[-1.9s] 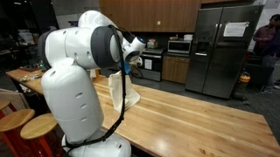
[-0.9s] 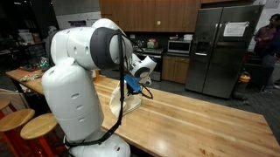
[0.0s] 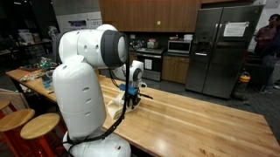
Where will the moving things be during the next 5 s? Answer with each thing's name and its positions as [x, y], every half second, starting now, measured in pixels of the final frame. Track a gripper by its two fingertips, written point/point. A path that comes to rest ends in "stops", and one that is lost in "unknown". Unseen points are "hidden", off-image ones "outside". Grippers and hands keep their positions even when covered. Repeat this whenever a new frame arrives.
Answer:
gripper: [132, 108]/[128, 106] [135, 108]/[127, 106] [135, 102]/[127, 100] [135, 93]/[128, 91] [130, 84]/[123, 82] [125, 85]/[122, 84] [124, 92]/[123, 92] [124, 98]/[123, 97] [126, 100]/[126, 100] [128, 104]/[128, 104] [128, 96]/[127, 96]

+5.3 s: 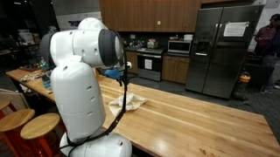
cream cloth bag: [126, 103] [126, 103] [126, 103] [127, 104] [128, 103] [130, 102] [132, 101] [133, 100] stops
gripper: [127, 89]/[123, 88] [118, 88]/[116, 87] [117, 93]/[117, 93] [118, 100]/[116, 100] [122, 104]/[119, 103] [128, 106]/[124, 104] [132, 103]/[127, 102] [133, 101]/[129, 100] [126, 96]/[121, 94] [122, 93]/[116, 89] [131, 85]/[123, 82]

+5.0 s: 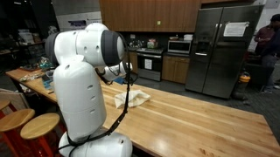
cream cloth bag: [132, 99] [132, 99] [131, 99] [129, 99] [126, 98] [124, 98] stops
gripper: [131, 85]/[123, 82] [135, 91]/[129, 88] [133, 100]/[128, 97] [127, 103]/[122, 99] [121, 102]/[115, 96] [124, 95]/[117, 91] [124, 87]/[116, 85] [126, 94]/[119, 91] [128, 99]/[120, 96] [127, 98]/[120, 95] [125, 90]/[117, 86]

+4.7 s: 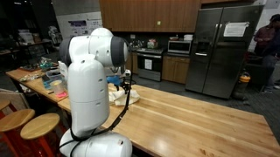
gripper: [126, 95]/[119, 92] [124, 88]/[116, 85] [125, 90]/[117, 87] [128, 97]/[120, 93] [127, 93]/[119, 89] [124, 87]/[116, 84] [123, 93]/[115, 90] [128, 99]/[119, 96] [130, 101]/[121, 99] [129, 95]/[121, 93] [125, 87]/[117, 85]

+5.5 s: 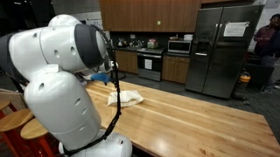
gripper: [117, 87]/[108, 85] [112, 90]/[102, 87] [112, 91]/[102, 89] [119, 93]/[110, 91] [122, 95]/[114, 92] [124, 94]/[117, 91] [126, 94]/[120, 91] [125, 97]/[120, 94] [121, 100]/[116, 96] [123, 100]/[115, 98] [130, 93]/[121, 94]

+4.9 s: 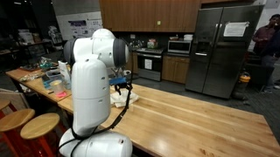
cream cloth bag: [122, 99] [122, 99] [122, 99] [120, 99] [115, 101] [115, 100] [117, 101] [118, 101] [121, 101] [124, 100] [127, 99]
gripper: [130, 96]/[121, 96] [129, 90]/[120, 90] [130, 93]/[122, 92] [128, 99]/[121, 96] [121, 100]/[113, 97] [119, 92]/[111, 88] [110, 94]/[102, 89] [117, 102]/[109, 98] [125, 102]/[117, 100] [135, 99]/[128, 98] [127, 92]/[121, 89]

